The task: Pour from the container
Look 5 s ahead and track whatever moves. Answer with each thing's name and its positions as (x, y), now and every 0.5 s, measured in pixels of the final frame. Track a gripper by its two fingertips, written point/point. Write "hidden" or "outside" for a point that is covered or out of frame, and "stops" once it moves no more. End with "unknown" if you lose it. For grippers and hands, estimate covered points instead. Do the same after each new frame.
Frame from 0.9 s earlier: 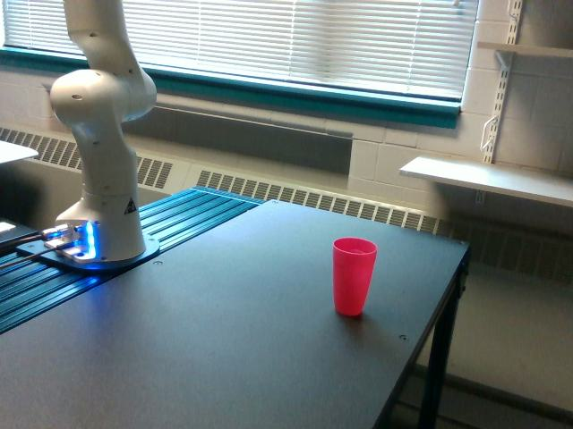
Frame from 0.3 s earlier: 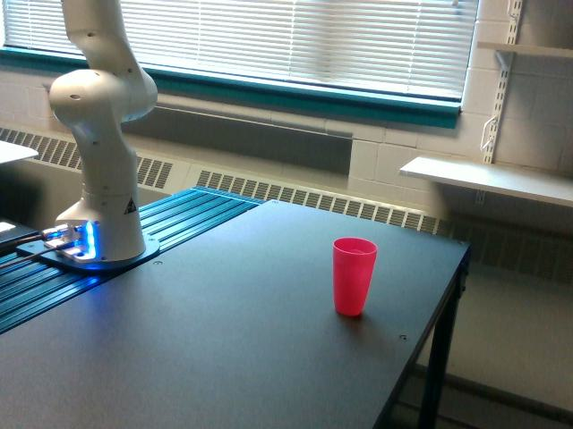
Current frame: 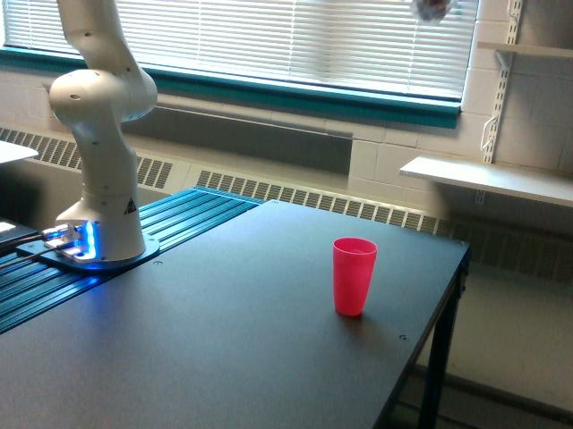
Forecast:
clear plastic cup: (436, 3) (400, 40) (366, 83) (345, 115) (324, 147) (314, 172) (307, 197) (315, 200) (323, 206) (327, 211) (330, 208)
red wrapped candies: (432, 6) (381, 56) (347, 93) (328, 125) (309, 158) (298, 181) (292, 204) (300, 205) (311, 212) (323, 221) (341, 227)
gripper: outside (396, 45)/(395, 46) (365, 87)/(365, 87) (345, 115)/(345, 115) (323, 151)/(323, 151) (317, 170)/(317, 170) (310, 196)/(311, 196) (316, 199)/(316, 199) (326, 201)/(326, 202) (328, 212)/(327, 212) (331, 207)/(331, 207)

